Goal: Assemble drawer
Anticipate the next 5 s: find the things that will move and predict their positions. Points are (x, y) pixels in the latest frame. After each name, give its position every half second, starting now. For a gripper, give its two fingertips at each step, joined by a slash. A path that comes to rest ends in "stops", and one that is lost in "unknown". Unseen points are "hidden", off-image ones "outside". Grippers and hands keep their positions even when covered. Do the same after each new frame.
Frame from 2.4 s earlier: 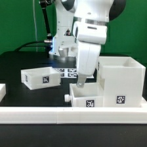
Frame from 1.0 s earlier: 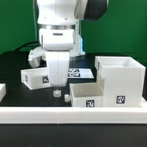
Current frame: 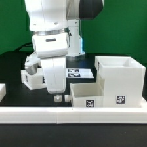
white drawer with knob: (86, 96) (88, 96) (88, 96) (88, 96) (88, 96) (89, 96) (93, 96) (101, 95) (103, 95) (109, 95) (111, 95)
robot gripper: (58, 102)/(58, 90) (68, 105)/(66, 93) (70, 106)/(68, 94) (68, 107)/(66, 95) (70, 109)/(68, 97) (72, 109)/(69, 97) (76, 109)/(73, 97) (84, 109)/(81, 97) (84, 109)/(81, 97) (88, 106)/(85, 95) (76, 99)/(74, 88)

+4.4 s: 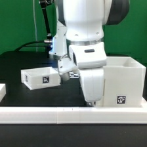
white drawer with knob: (109, 95) (110, 95) (112, 95) stops
robot gripper: (91, 108)/(87, 96) (78, 100)/(76, 90) (66, 93)/(65, 83) (54, 82)/(57, 73) (48, 77)/(57, 69) (45, 74)/(62, 68) (43, 73)/(63, 68) (41, 71)/(61, 67) (42, 76)/(61, 72) (44, 81)/(61, 76) (52, 79)/(54, 78)

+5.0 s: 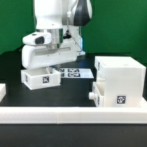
white drawer with knob: (41, 78) (49, 77) (56, 77) (60, 77) (63, 78) (68, 79) (73, 80) (73, 80) (74, 80) (78, 80) (79, 81)
robot gripper: (52, 79)/(54, 78) (58, 76)/(61, 76) (64, 74)/(66, 73) (66, 74)/(68, 73) (63, 75)/(65, 74) (64, 77)/(64, 75) (64, 79)/(64, 77) (65, 79)/(65, 77) (66, 79)/(66, 77) (69, 79)/(69, 77) (70, 80)/(70, 78)

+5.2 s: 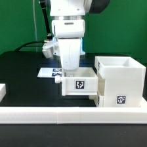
white drawer with knob: (79, 82) (81, 82) (82, 82) (82, 81) (83, 81) (84, 81) (86, 81) (88, 82) (89, 82) stops
robot gripper: (70, 80)/(70, 78) (72, 81)/(72, 79) (73, 81)/(73, 79) (74, 79)/(74, 77) (74, 79)/(74, 78) (76, 80)/(76, 78) (78, 80)/(78, 78) (79, 79)/(78, 76) (80, 78)/(79, 72) (78, 77)/(77, 68) (64, 72)/(65, 63)

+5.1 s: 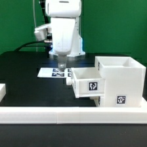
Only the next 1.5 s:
white drawer with knob: (90, 82) (90, 82) (97, 82) (109, 81)
robot gripper: (62, 71)/(62, 62) (52, 86)/(54, 77) (64, 90)/(64, 80) (81, 89)/(79, 79)

